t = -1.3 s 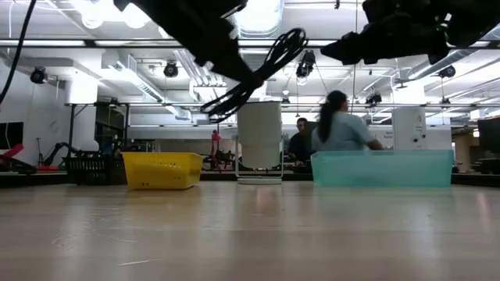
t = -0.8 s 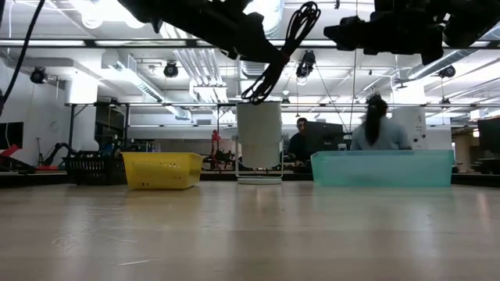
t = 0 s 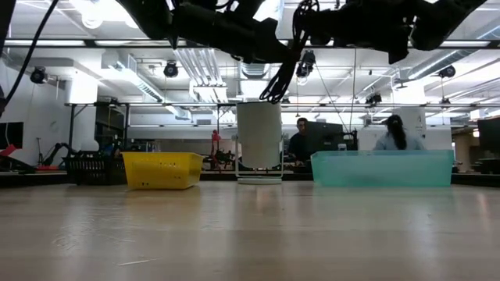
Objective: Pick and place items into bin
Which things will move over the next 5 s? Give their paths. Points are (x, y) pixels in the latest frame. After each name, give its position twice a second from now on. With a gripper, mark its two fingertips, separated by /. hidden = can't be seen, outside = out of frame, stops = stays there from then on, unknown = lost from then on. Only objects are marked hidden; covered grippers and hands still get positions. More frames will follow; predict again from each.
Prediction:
bundled black cable with red tie: (291, 52) (317, 72) (343, 93) (360, 115) (339, 143) (331, 154) (331, 155) (332, 156) (332, 155) (348, 129) (375, 140)
robot's left gripper: (293, 57)/(294, 57) (291, 57)/(294, 57) (243, 90)/(248, 89) (221, 89)/(224, 87) (216, 87)/(219, 84) (216, 86)/(219, 82) (215, 88)/(218, 85) (211, 97)/(213, 94) stops
robot's right gripper: (303, 16)/(294, 19) (298, 15)/(297, 15) (314, 65)/(314, 65) (343, 95)/(343, 95) (348, 105)/(347, 104) (353, 98)/(356, 96) (325, 118)/(324, 118) (324, 162)/(324, 158) (324, 156)/(324, 155) (349, 129)/(348, 129) (372, 129)/(372, 127)

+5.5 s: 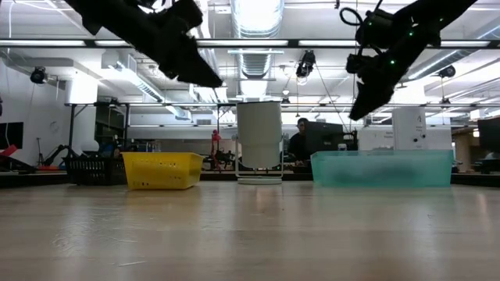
robot's left gripper: (217, 86)/(219, 83) (172, 67)/(168, 59) (134, 60)/(127, 54) (125, 60)/(124, 60) (125, 74)/(125, 74) (123, 84)/(123, 84) (121, 71)/(121, 71) (129, 73)/(129, 73) (128, 79)/(128, 79) stops
robot's right gripper: (352, 120)/(355, 121) (326, 114)/(327, 116) (322, 89)/(321, 91) (344, 84)/(342, 87) (374, 81)/(372, 83) (385, 87)/(384, 88) (385, 86)/(385, 87) (385, 85)/(384, 86) (385, 86)/(384, 87) (391, 80)/(390, 81) (398, 68)/(396, 69)

